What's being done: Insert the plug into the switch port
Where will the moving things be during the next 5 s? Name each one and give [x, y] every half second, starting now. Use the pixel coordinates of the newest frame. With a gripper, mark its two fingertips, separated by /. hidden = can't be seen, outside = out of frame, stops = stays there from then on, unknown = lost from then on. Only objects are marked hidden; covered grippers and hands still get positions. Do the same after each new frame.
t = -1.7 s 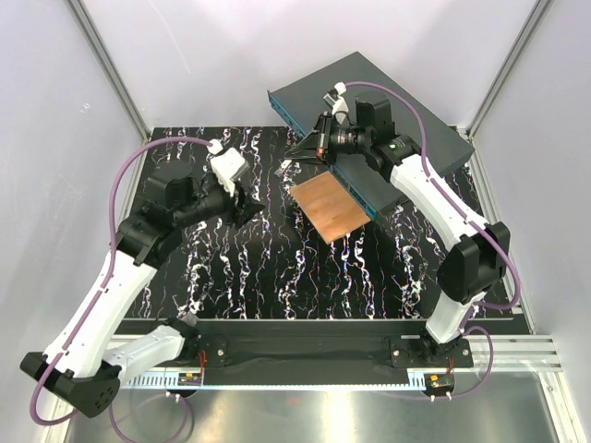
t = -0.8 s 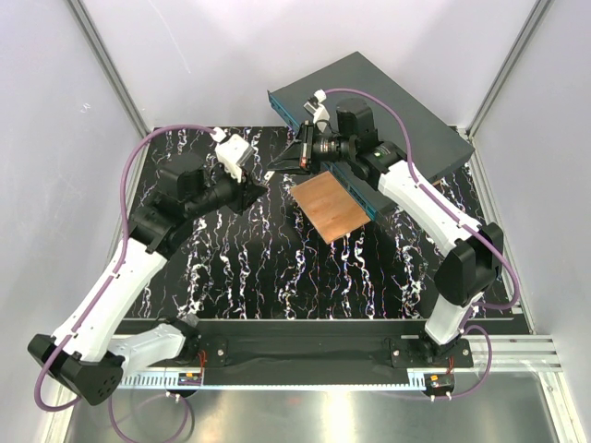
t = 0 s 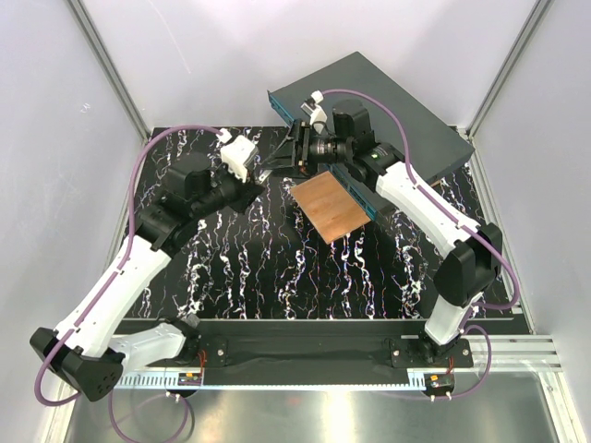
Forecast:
small silver plug module: [264, 176] [276, 167] [286, 151] [286, 148] [289, 148] [296, 144] [301, 146] stops
robot's left gripper: [262, 185]/[265, 187] [270, 175]/[273, 178] [278, 158]/[280, 161] [279, 156]/[282, 159] [283, 158]/[285, 161] [289, 151]/[291, 154] [294, 154]/[297, 156] stops
robot's right gripper: [263, 165]/[273, 172] [344, 112]/[365, 115] [503, 128]/[510, 153] [461, 142]/[457, 166] [445, 143]/[442, 157] stops

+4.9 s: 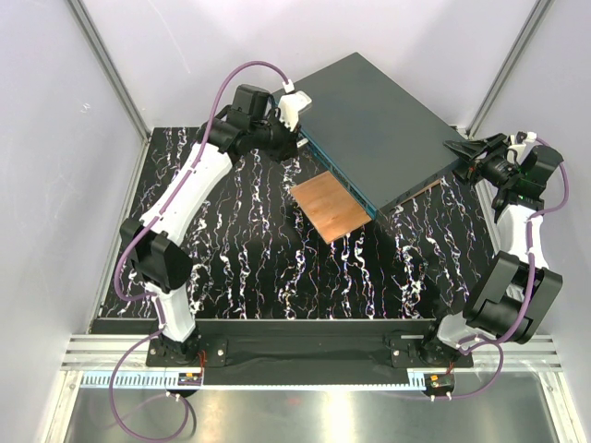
robot's left gripper: [295, 151]/[298, 154] [298, 150]/[301, 153] [301, 149]/[304, 151] [304, 147]/[307, 149] [302, 146]/[312, 156] [285, 157]/[287, 159] [293, 153]/[293, 153] [299, 148]/[299, 148] [305, 146]/[305, 146] [307, 145]/[307, 145] [297, 153]/[300, 154]

